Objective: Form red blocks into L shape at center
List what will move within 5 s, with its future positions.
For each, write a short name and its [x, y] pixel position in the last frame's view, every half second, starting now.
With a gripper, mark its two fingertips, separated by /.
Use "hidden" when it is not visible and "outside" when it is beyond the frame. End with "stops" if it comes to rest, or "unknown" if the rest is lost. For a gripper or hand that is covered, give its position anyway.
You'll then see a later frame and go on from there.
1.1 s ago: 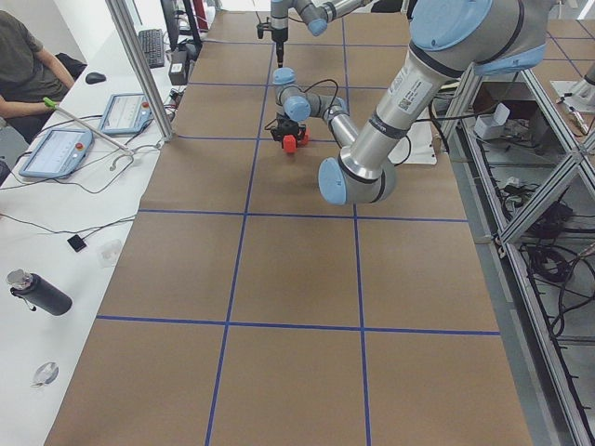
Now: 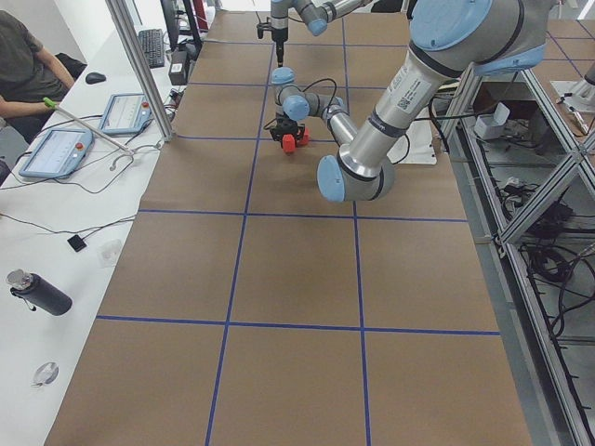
robot's left gripper: [295, 147]/[283, 148] [295, 148]/[283, 148] [296, 148]/[284, 148] [296, 148]/[284, 149] [299, 147]/[283, 148] [301, 145]/[280, 145] [308, 148]/[287, 147] [312, 182]/[293, 170] [286, 234]/[277, 210] [261, 291]/[264, 261] [260, 305]/[264, 274]
robot's right gripper: [281, 70]/[281, 61] [281, 70]/[281, 61] [281, 70]/[281, 61] [281, 71]/[281, 61] [281, 71]/[281, 61] [281, 71]/[281, 61] [280, 69]/[280, 60] [275, 50]/[276, 42] [277, 24]/[277, 16] [279, 12]/[279, 4] [281, 12]/[281, 3]

